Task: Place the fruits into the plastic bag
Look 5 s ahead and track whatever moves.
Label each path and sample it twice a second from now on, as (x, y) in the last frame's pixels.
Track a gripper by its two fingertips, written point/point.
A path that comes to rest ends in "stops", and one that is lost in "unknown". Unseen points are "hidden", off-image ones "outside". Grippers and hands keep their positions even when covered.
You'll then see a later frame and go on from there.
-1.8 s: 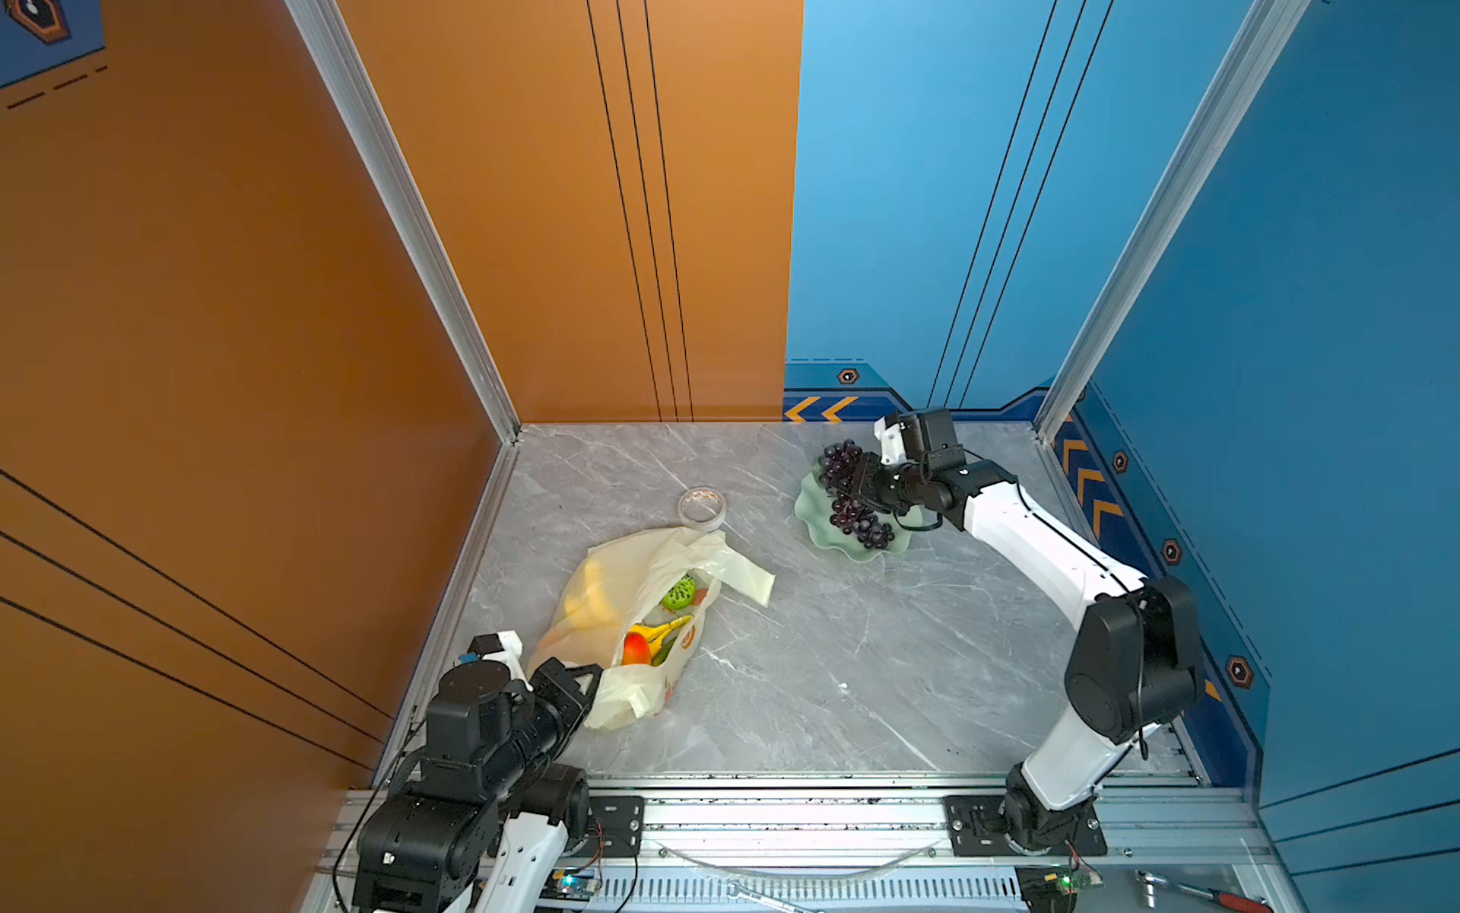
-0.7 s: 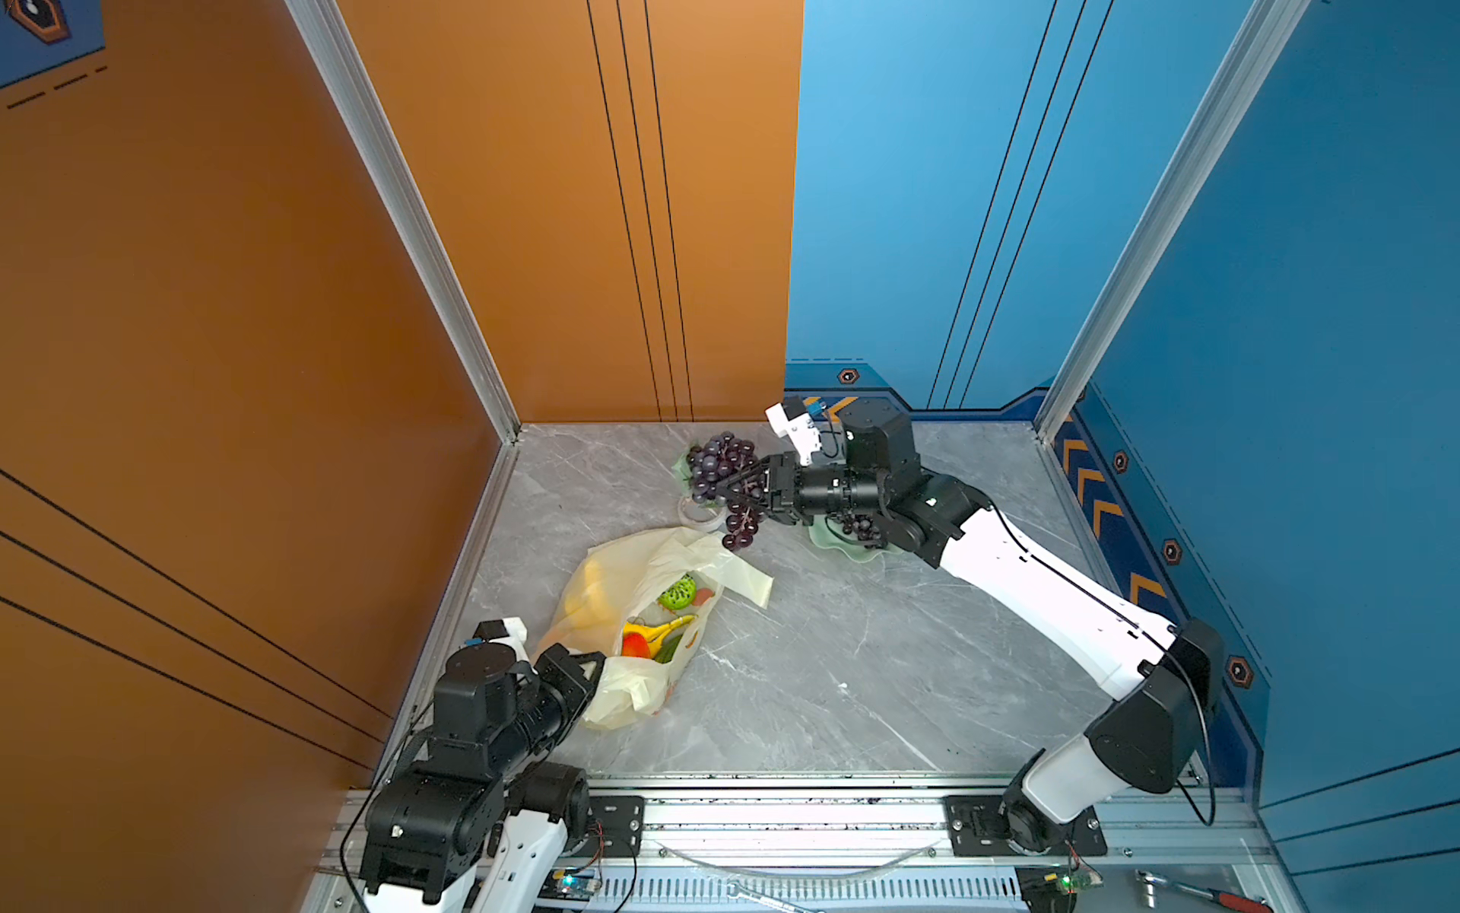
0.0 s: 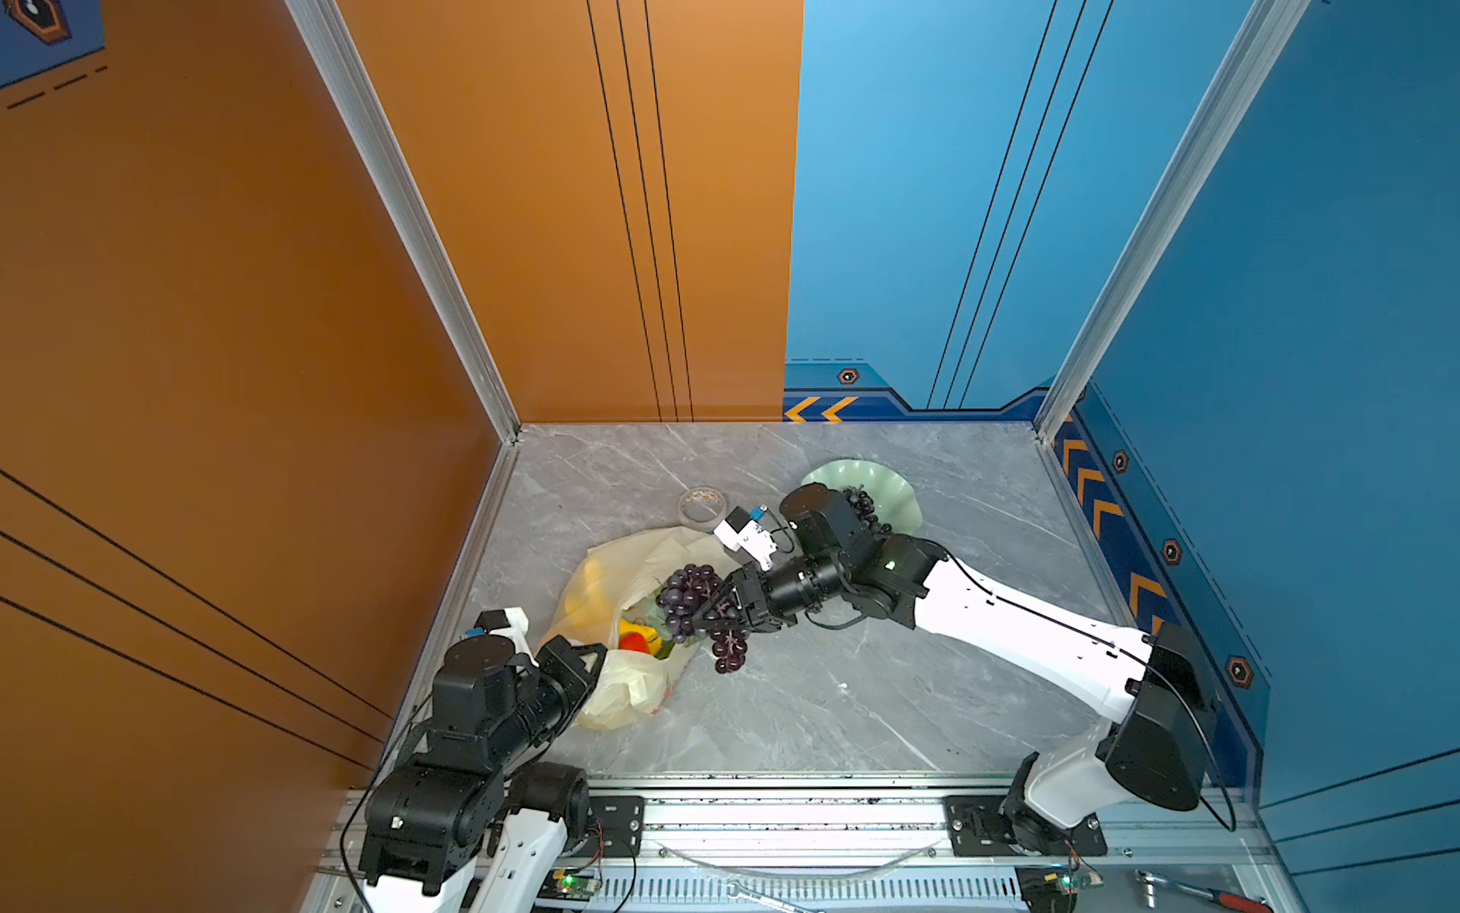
large purple grape bunch: (703, 609) (705, 621) (673, 615) (651, 590) (637, 564) (641, 621) (657, 653) (628, 630) (631, 628) (644, 633) (653, 637)
yellow banana: (652, 637) (652, 637) (649, 639) (646, 637) (649, 639) hidden hidden hidden hidden hidden (603, 629)
robot's left gripper: (604, 649)/(605, 648) (606, 648)/(606, 648) (614, 651)/(614, 651) (626, 656)/(626, 656) (632, 660)/(633, 660) (622, 640)/(622, 639) (612, 619)/(613, 619) (622, 644)/(623, 644) (622, 656)/(623, 655) stops
robot's right gripper: (696, 622)/(708, 625) (696, 637)/(708, 639) (665, 629)/(680, 632) (636, 593)/(651, 601) (615, 557)/(628, 572) (627, 624)/(644, 632) (633, 681)/(651, 683) (606, 627)/(623, 631) (598, 642)/(645, 646) (630, 613)/(681, 619) (660, 570)/(709, 581)

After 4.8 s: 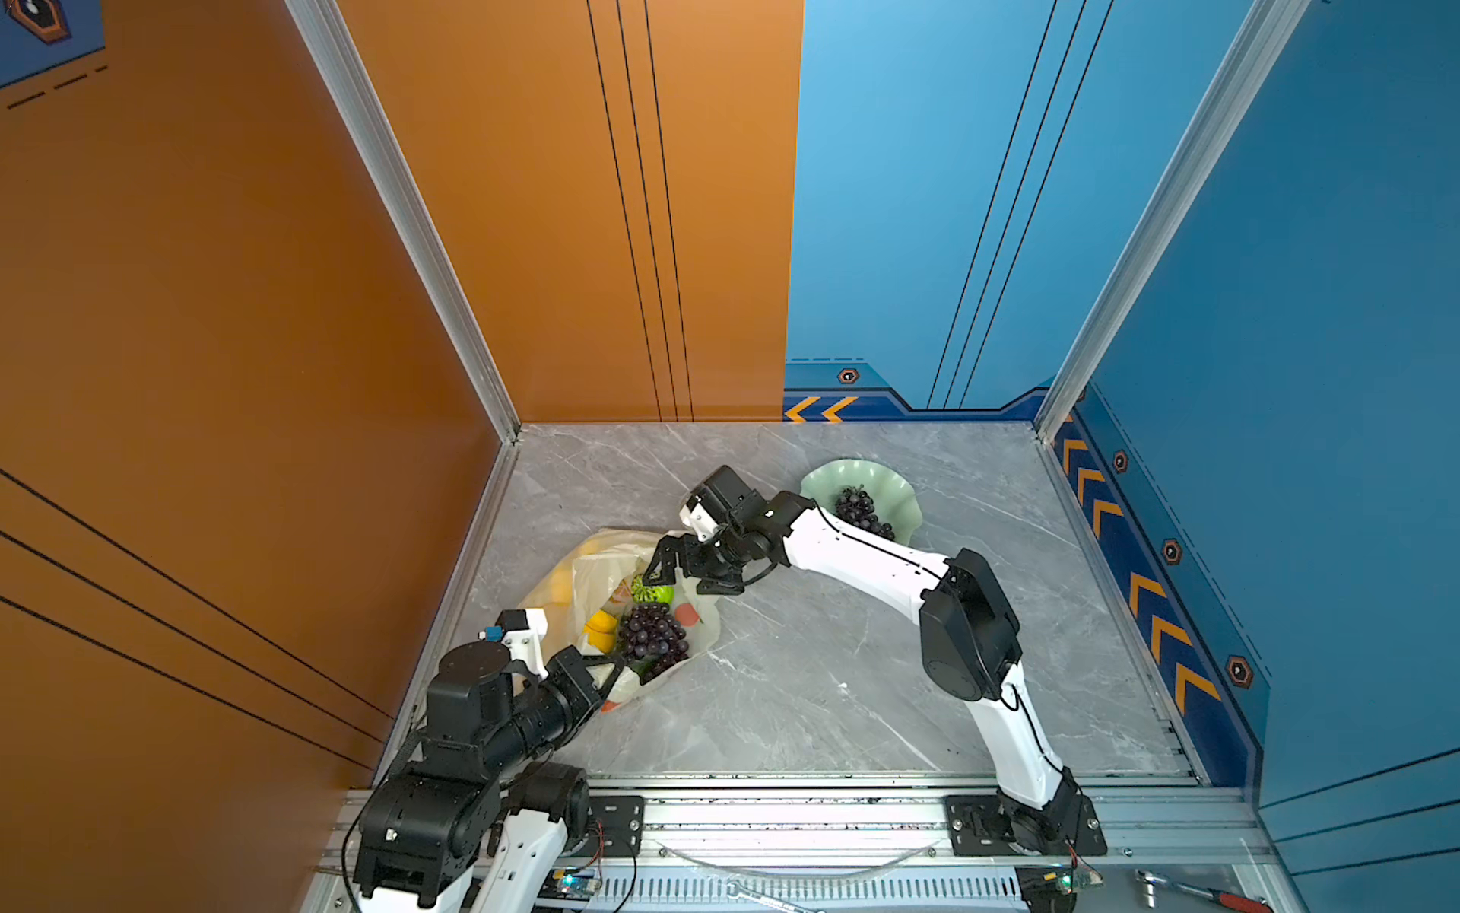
robot's right gripper: (647, 582)/(696, 591) (678, 536)/(724, 551) (664, 504)/(702, 528) (711, 462)/(746, 486) (847, 456)/(902, 466) (870, 487)/(927, 488) (861, 508)/(916, 508) (850, 515)/(903, 514) (840, 516)/(890, 514) (839, 518)/(886, 516) (834, 526)/(880, 523)

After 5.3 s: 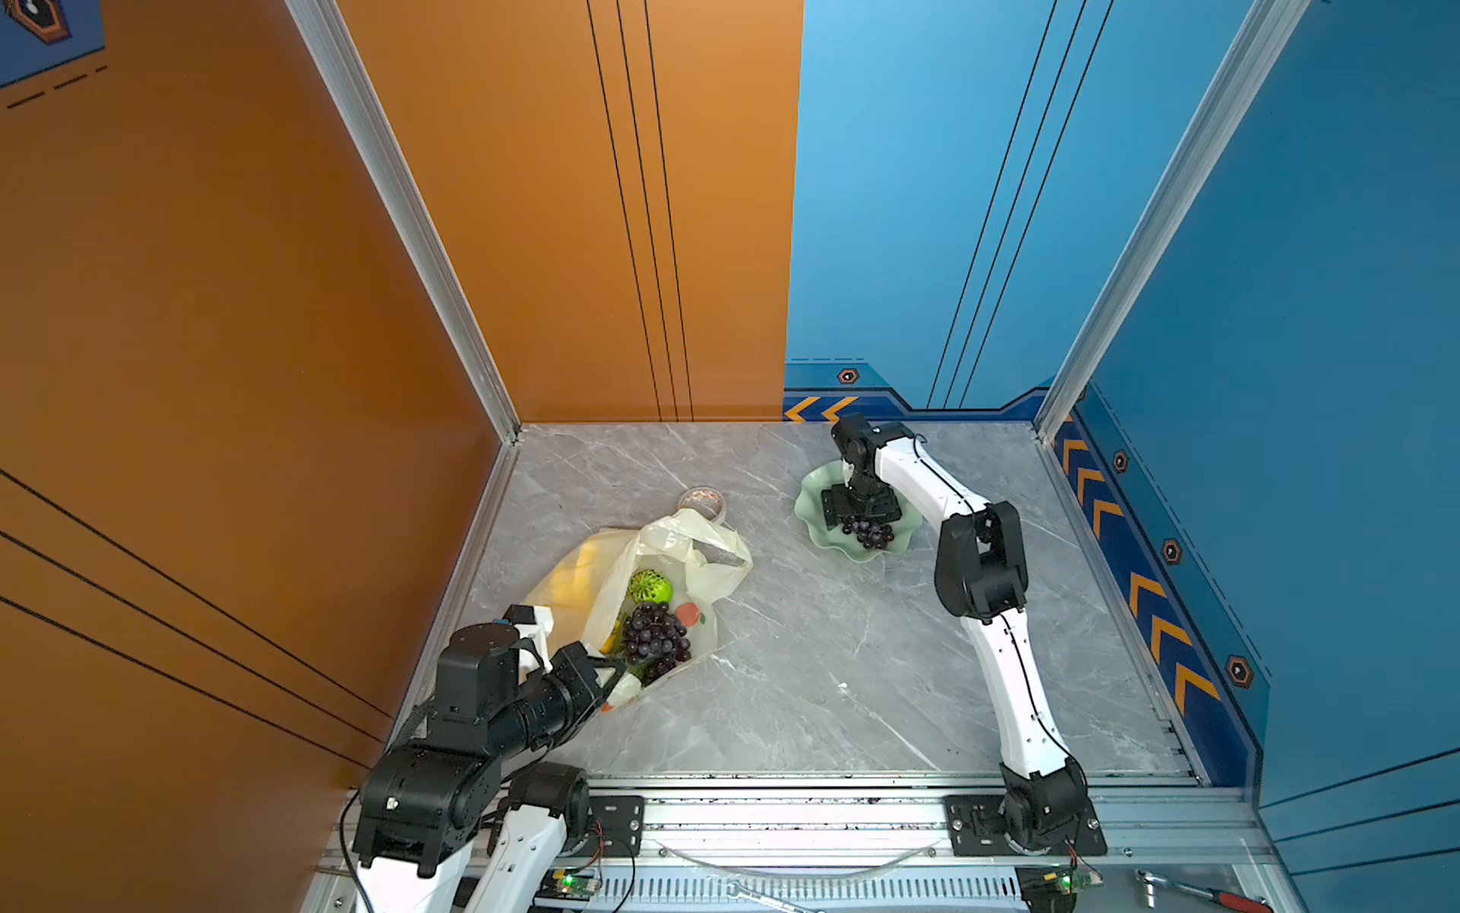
small dark grape bunch: (862, 518) (864, 520) (866, 520) (872, 519) (871, 518) (868, 513) (872, 507) (876, 500) (883, 475) (885, 434) (849, 395)
robot's right gripper: (832, 527)/(877, 523) (840, 525)/(874, 523) (846, 525)/(873, 523) (855, 514)/(877, 517) (854, 511)/(873, 514) (856, 503)/(873, 506) (866, 494)/(880, 501) (870, 487)/(881, 495) (880, 458)/(889, 468) (890, 417)/(893, 430) (856, 375)/(851, 389)

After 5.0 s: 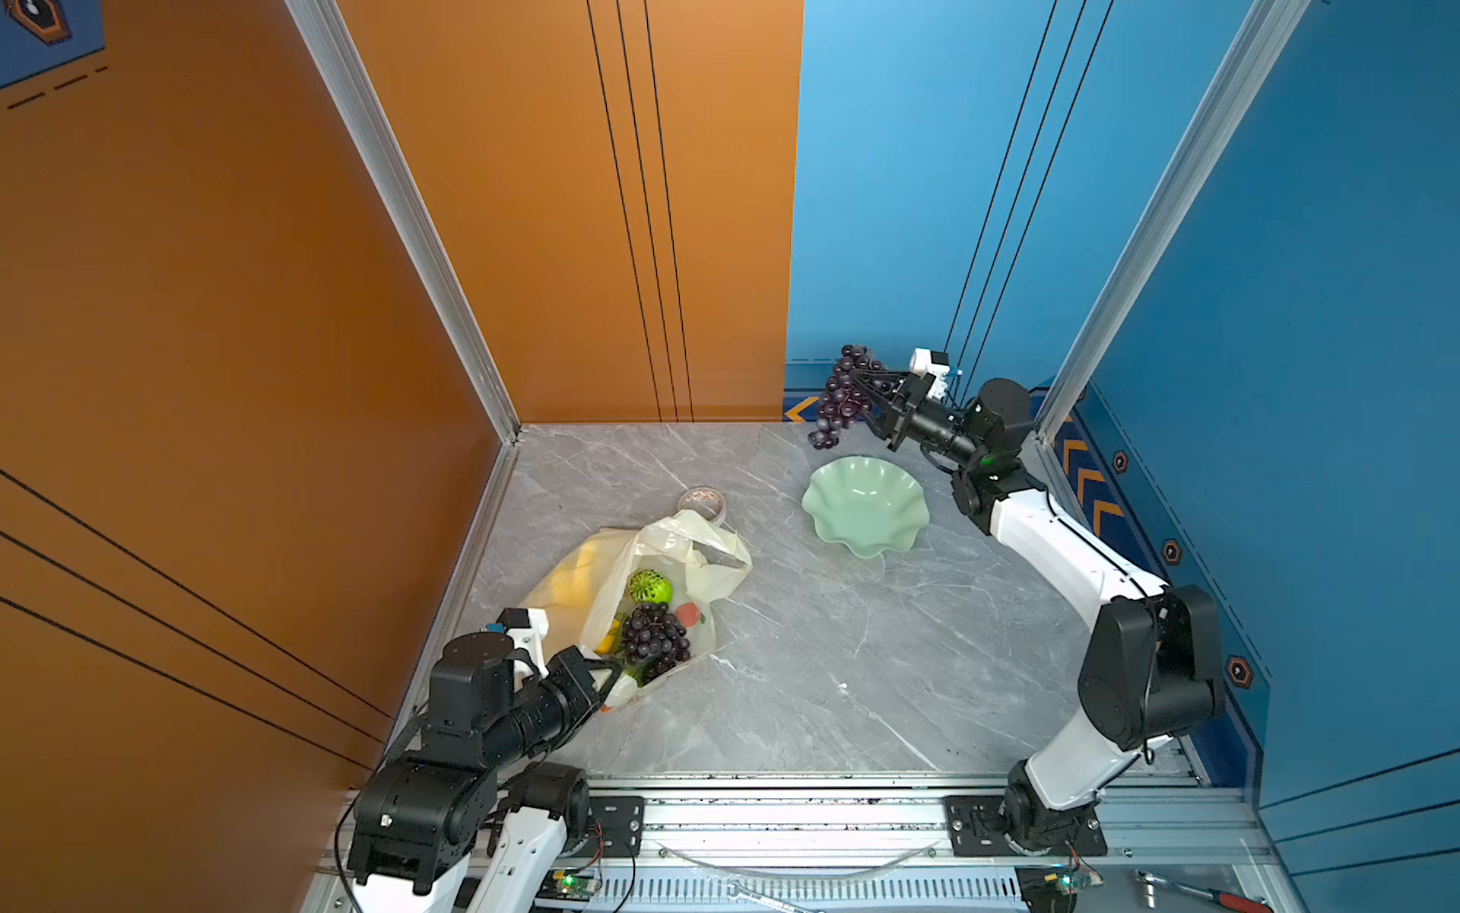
small dark grape bunch: (846, 393) (773, 411) (705, 479) (673, 556) (668, 591) (661, 623) (650, 637) (639, 640) (629, 643) (615, 640) (601, 636)
robot's right gripper: (850, 375)/(846, 389) (777, 390)/(773, 405) (705, 459)/(703, 474) (665, 534)/(667, 548) (664, 574)/(669, 586) (658, 607)/(665, 618) (610, 621)/(617, 632) (580, 595)/(589, 606) (566, 650)/(579, 658) (571, 662)/(591, 669) (569, 653)/(622, 659)

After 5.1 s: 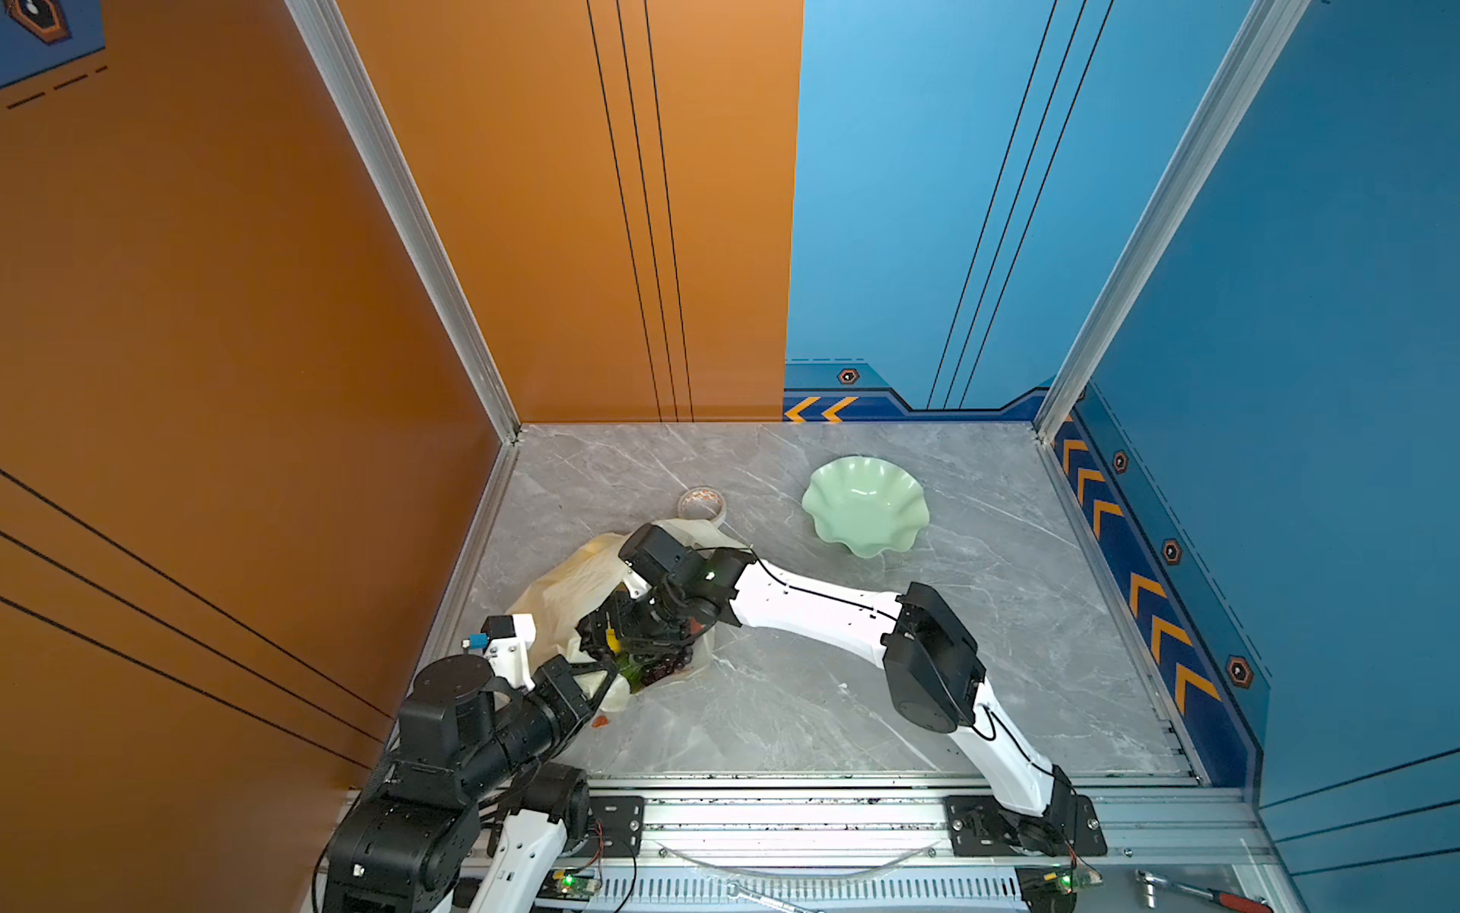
large purple grape bunch: (659, 648) (662, 646) (662, 644) (662, 642) (662, 641) (662, 641) (662, 641) (656, 635) (654, 603) (653, 564) (658, 536)
cream plastic bag: (620, 612) (616, 614) (617, 614) (618, 614) (618, 614) (618, 614) (618, 614) (623, 602) (621, 584) (616, 566) (614, 555)
yellow banana: (605, 625) (598, 621) (602, 623) (606, 625) (607, 625) (607, 625) (607, 625) (598, 612) (597, 588) (598, 563) (605, 548)
robot's left gripper: (616, 666)/(617, 666) (611, 664)/(612, 664) (608, 663)/(609, 663) (608, 663)/(608, 662) (607, 662)/(608, 661) (607, 661)/(607, 660) (607, 661)/(607, 661) (608, 652)/(609, 651) (584, 537)/(585, 536) (577, 536)/(578, 536) (583, 551)/(583, 550)
robot's right gripper: (575, 644)/(629, 649) (600, 632)/(657, 622) (644, 627)/(702, 601) (698, 594)/(758, 559) (738, 575)/(790, 555) (716, 580)/(761, 564) (704, 602)/(745, 583) (708, 563)/(711, 562) (676, 447)/(678, 447) stops

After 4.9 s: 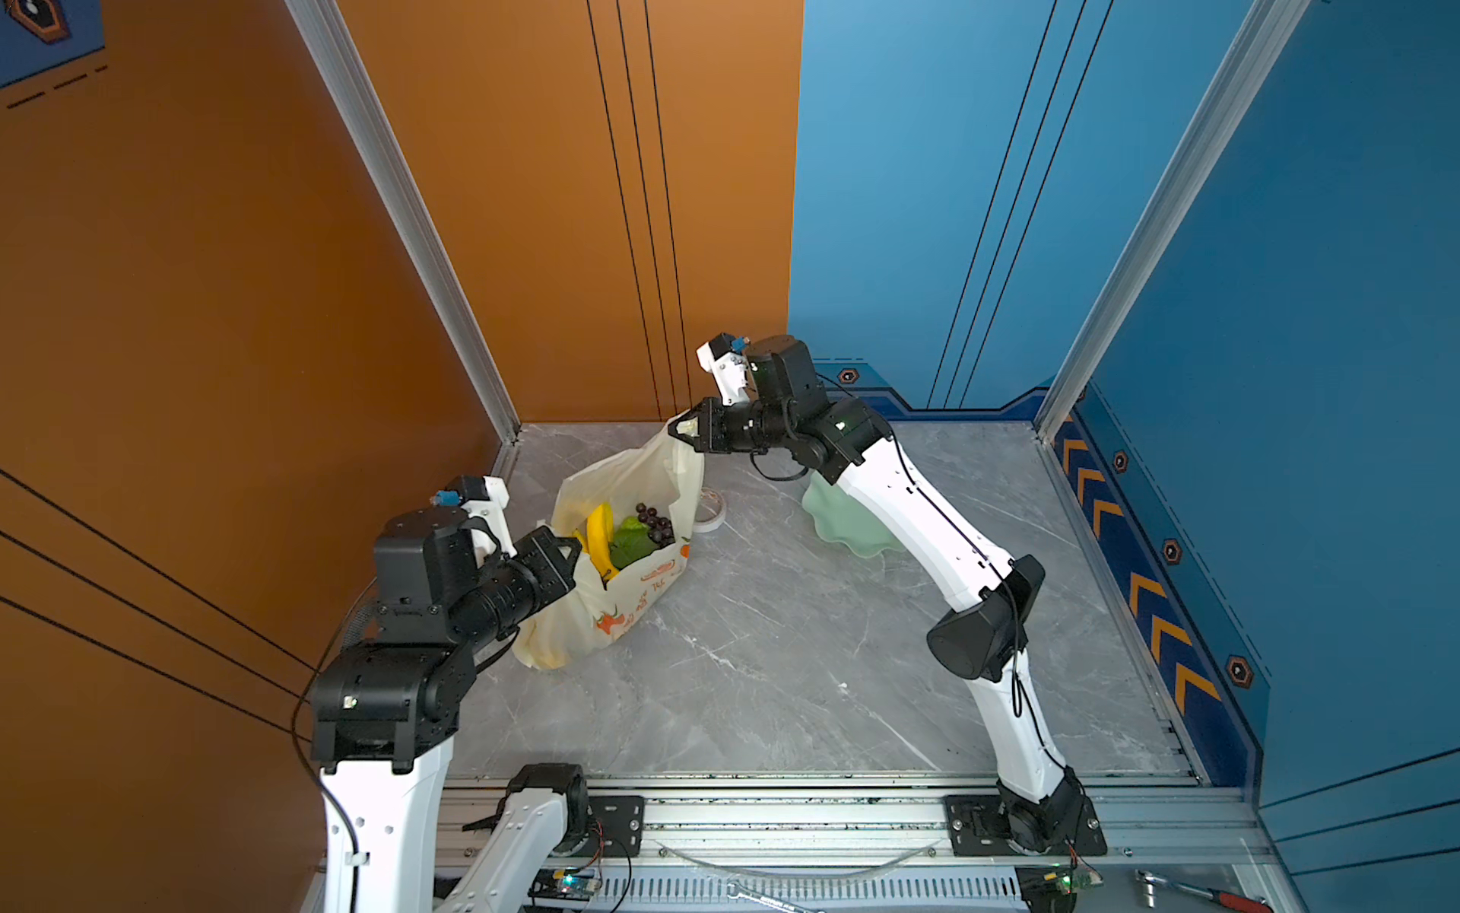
cream plastic bag: (611, 550) (631, 561) (641, 558) (625, 574) (623, 577) (626, 574) stops
yellow banana: (600, 541) (631, 567) (652, 575) (662, 573) hidden hidden (649, 570) stops
robot's left gripper: (578, 543)/(579, 543) (600, 567)/(600, 567) (607, 561)/(607, 560) (635, 517)/(636, 517) (620, 496)/(630, 477) (595, 502)/(629, 456) (571, 581)/(621, 533) (511, 584)/(567, 537) (476, 598)/(536, 549) (448, 599)/(512, 555) (431, 554)/(501, 512)
robot's right gripper: (672, 429)/(673, 429) (710, 443)/(711, 443) (722, 424)/(723, 424) (632, 519)/(633, 519) (649, 559)/(666, 561) (657, 509)/(679, 512) (674, 498)/(698, 500) (720, 465)/(762, 466) (819, 478)/(871, 459) (888, 464)/(953, 449) (935, 456)/(1004, 457)

